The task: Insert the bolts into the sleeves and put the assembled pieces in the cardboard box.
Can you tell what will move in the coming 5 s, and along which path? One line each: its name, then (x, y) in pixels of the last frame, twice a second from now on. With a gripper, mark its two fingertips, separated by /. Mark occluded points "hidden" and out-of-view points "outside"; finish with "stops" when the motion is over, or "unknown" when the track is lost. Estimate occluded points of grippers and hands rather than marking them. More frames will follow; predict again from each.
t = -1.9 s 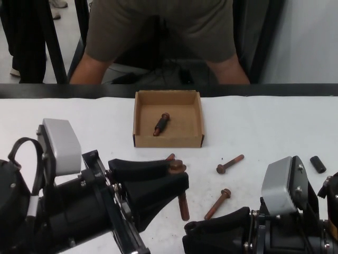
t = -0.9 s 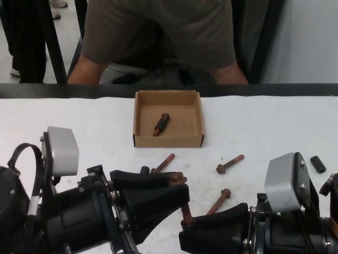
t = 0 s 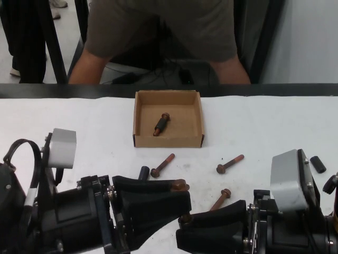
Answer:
rusty bolt: (184, 205) (190, 226) (196, 197) (201, 126) (181, 89) (181, 104) (185, 122) (182, 120) stops
black sleeve: (187, 226) (189, 220) (194, 190) (200, 121) (180, 86) (180, 100) (184, 117) (181, 116) stops
robot's left gripper: (182, 197)/(189, 207) (175, 202)/(188, 219) (120, 188)/(121, 189) (134, 209)/(134, 209) (134, 208)/(134, 208) (136, 190)/(136, 190) (149, 179)/(150, 180) (121, 160)/(139, 161) (126, 162)/(144, 162) (136, 165)/(154, 165) (138, 166)/(156, 166)
robot's right gripper: (182, 233)/(188, 221) (181, 225)/(187, 213) (185, 199)/(193, 189) (192, 129)/(201, 124) (176, 85)/(184, 83) (174, 100)/(182, 99) (178, 116)/(186, 114) (174, 112)/(189, 109) (175, 121)/(190, 121) (180, 96)/(193, 96) (190, 112)/(202, 111)

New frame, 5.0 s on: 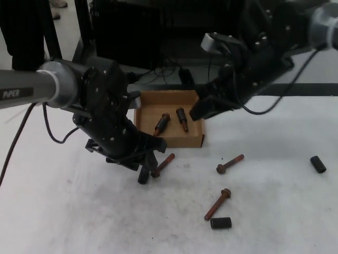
black sleeve: (144, 175) (143, 174) (143, 173) (143, 174) (142, 177) (127, 196) (118, 215) (115, 226) (115, 225) stops
rusty bolt: (230, 164) (230, 164) (230, 164) (230, 164) (230, 164) (230, 164) (230, 164) (230, 164) hidden (230, 164) (229, 156)
robot's left gripper: (138, 166)/(156, 166) (136, 179)/(154, 179) (142, 172)/(151, 173) (139, 176)/(148, 177) (136, 181)/(145, 182) (126, 190)/(133, 196) (109, 218)/(114, 229) (109, 226)/(114, 237) stops
robot's right gripper: (190, 112)/(202, 111) (215, 130)/(226, 125) (256, 172)/(264, 162) (252, 165)/(264, 157) (263, 168)/(262, 151) (257, 157)/(248, 140) (242, 164)/(234, 149) (237, 164)/(229, 149) (232, 179)/(223, 164) (223, 173)/(223, 171) (225, 171)/(220, 148)

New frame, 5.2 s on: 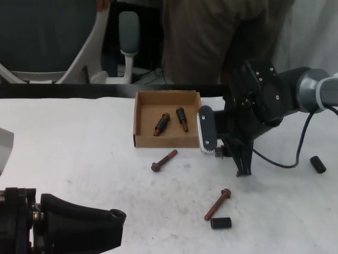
black sleeve: (116, 221) (116, 221) (116, 221) (116, 221) (116, 221) (116, 221) (116, 220) (119, 219) (143, 225) (187, 246) (187, 216)
rusty bolt: (229, 151) (218, 150) (218, 150) (218, 150) (218, 150) (218, 150) (220, 141) (213, 99) (256, 118) (279, 148) (262, 179)
robot's left gripper: (110, 221)/(115, 232) (110, 221)/(115, 232) (110, 221)/(115, 232) (110, 221)/(115, 232) (110, 221)/(115, 232) (110, 221)/(115, 232) (110, 221)/(115, 233) (110, 215)/(115, 230) (136, 220)/(142, 238) (184, 243)/outside (184, 209)/(192, 226)
robot's right gripper: (219, 156)/(216, 138) (217, 152)/(213, 130) (221, 152)/(219, 133) (221, 158)/(219, 141) (215, 157)/(213, 139) (211, 158)/(211, 148) (221, 158)/(222, 148) (207, 97)/(211, 89) (268, 123)/(273, 111) (300, 150)/(302, 135) (283, 182)/(283, 169)

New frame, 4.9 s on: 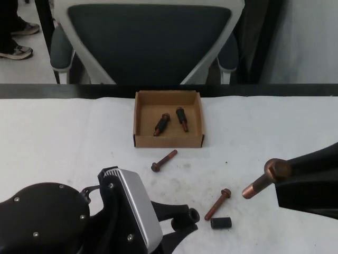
black sleeve: (185, 220) (192, 203) (195, 206) (197, 208) (199, 209) (200, 207) (200, 204) (200, 204) (200, 204) (200, 204) (195, 210)
rusty bolt: (267, 178) (243, 186) hidden hidden hidden hidden hidden hidden hidden hidden hidden
robot's left gripper: (184, 212)/(192, 229) (189, 193)/(197, 210) (195, 200)/(204, 218) (196, 201)/(205, 218) (195, 202)/(205, 217) (194, 199)/(205, 213) (194, 199)/(205, 213) (194, 199)/(205, 213) (194, 199)/(205, 212) (194, 199)/(205, 212) (190, 205)/(201, 218)
robot's right gripper: (286, 182)/(286, 167) (257, 185)/(259, 175) (237, 173)/(237, 172) (251, 184)/(251, 184) (294, 227)/(294, 227) outside outside/(274, 243) outside outside outside outside

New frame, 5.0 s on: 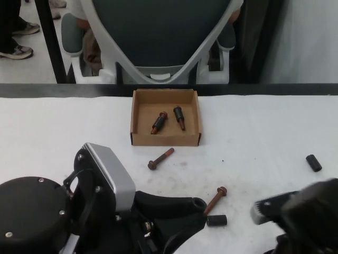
black sleeve: (195, 210) (189, 220) (170, 230) (164, 237) (167, 243) (172, 242) (182, 242) (181, 241) (177, 234) (177, 229) (178, 229)
rusty bolt: hidden (275, 229) (243, 219) (218, 211) (197, 204) (180, 199) (180, 201) (180, 200) (179, 197) (179, 192) (181, 191)
robot's left gripper: (190, 205)/(201, 218) (184, 215)/(194, 229) (164, 217)/(172, 235) (161, 228)/(171, 244) (167, 247)/outside (165, 240)/outside (177, 237)/(186, 252) (177, 237)/(186, 251) (173, 231)/(183, 244) (171, 224)/(182, 236) (175, 220)/(185, 233)
robot's right gripper: outside (265, 224)/(270, 221) (244, 205)/(249, 201) (207, 197)/(212, 192) (179, 187)/(184, 182) (173, 189)/(178, 185) (173, 191)/(177, 186) (173, 191)/(177, 186) (172, 191)/(176, 186) (171, 186)/(176, 181) (171, 190)/(175, 185)

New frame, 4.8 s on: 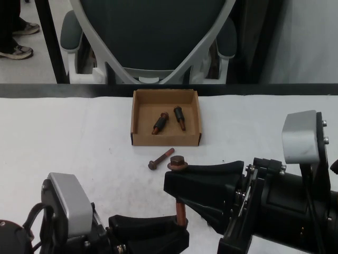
black sleeve: (178, 228) (178, 232) (178, 234) (186, 229) (196, 224) (199, 225) (197, 217) (192, 206) (188, 195) (185, 183) (168, 157)
rusty bolt: (180, 190) (182, 192) (185, 192) (186, 186) (186, 180) (185, 178) (185, 178) (184, 171) (187, 167) (190, 161) (164, 136)
robot's left gripper: (173, 221)/(183, 233) (175, 218)/(186, 232) (174, 230)/(184, 244) (181, 222)/(191, 236) (193, 224)/(202, 238) (194, 223)/(203, 237) (190, 215)/(200, 228) (185, 204)/(196, 216) (178, 186)/(189, 196) (167, 176)/(177, 185) (179, 162)/(189, 171)
robot's right gripper: (170, 182)/(175, 178) (172, 194)/(176, 189) (170, 185)/(174, 180) (172, 176)/(176, 171) (170, 171)/(175, 166) (170, 168)/(174, 164) (170, 168)/(174, 163) (169, 163)/(174, 159) (179, 161)/(184, 157) (180, 161)/(184, 157) (191, 151)/(196, 146)

